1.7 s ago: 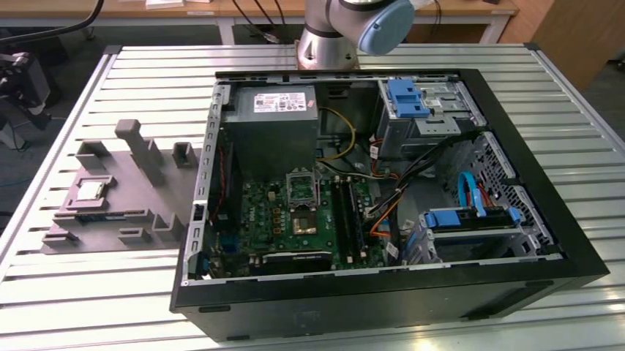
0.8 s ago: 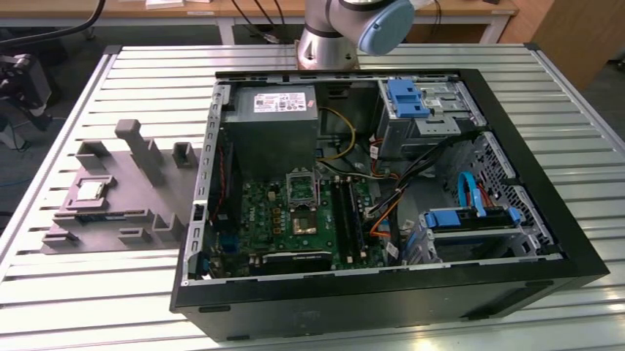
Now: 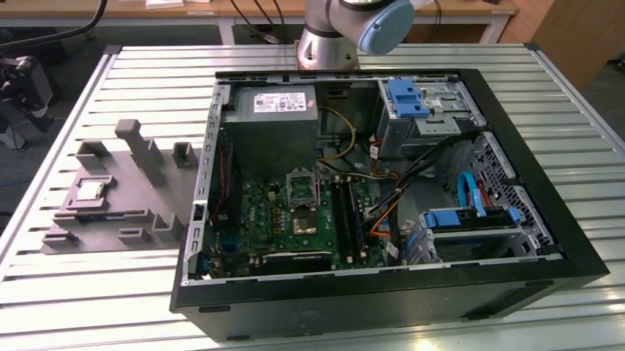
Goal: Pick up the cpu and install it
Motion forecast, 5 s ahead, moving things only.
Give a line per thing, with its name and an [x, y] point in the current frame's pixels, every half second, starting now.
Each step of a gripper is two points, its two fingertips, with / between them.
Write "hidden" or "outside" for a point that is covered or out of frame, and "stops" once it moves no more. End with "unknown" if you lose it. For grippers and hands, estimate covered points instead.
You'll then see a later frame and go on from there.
gripper: [48, 132]/[9, 134] [48, 133]/[10, 135] [49, 134]/[11, 136] [51, 136]/[13, 138] [52, 137]/[14, 139] [53, 138]/[15, 140] [54, 140]/[16, 142] [55, 141]/[18, 143] [57, 143]/[20, 145] stops

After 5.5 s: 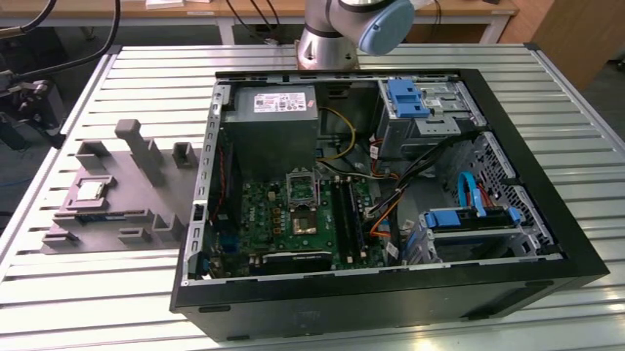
gripper: [61, 148]/[24, 150] [61, 149]/[25, 150] [61, 149]/[25, 151] [61, 149]/[25, 151] [63, 149]/[27, 151] [63, 149]/[27, 151] [63, 149]/[27, 151] [64, 150]/[28, 152] [67, 155]/[32, 157] [71, 158]/[36, 160] [73, 159]/[39, 162]

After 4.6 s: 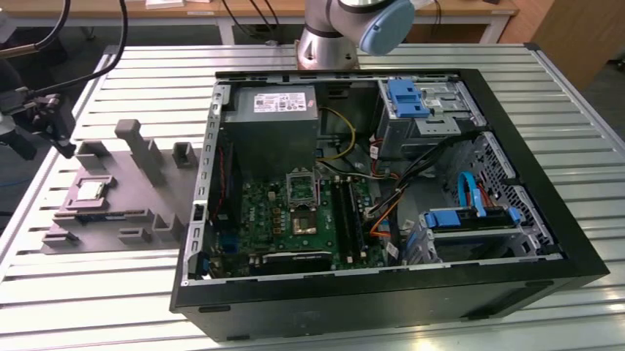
gripper: [72, 159]/[37, 161] [74, 159]/[39, 162] [74, 160]/[40, 162] [75, 161]/[41, 163] [78, 163]/[44, 165] [82, 167]/[48, 169] [84, 170]/[51, 172] [87, 174]/[55, 176] [90, 178]/[58, 180] stops

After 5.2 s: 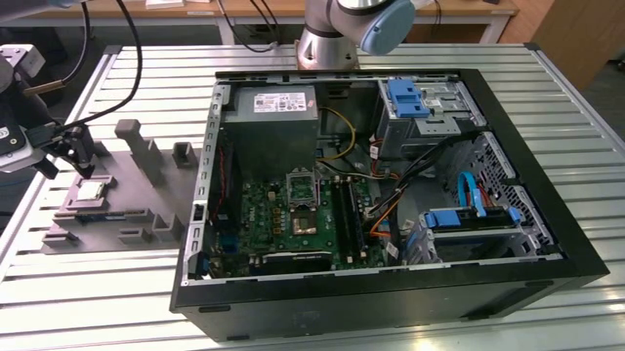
gripper: [90, 179]/[59, 180] [92, 180]/[60, 181] [95, 183]/[63, 185] [97, 187]/[67, 188] [99, 188]/[68, 189] [100, 190]/[70, 191] [102, 192]/[72, 193] [103, 193]/[74, 194] stops

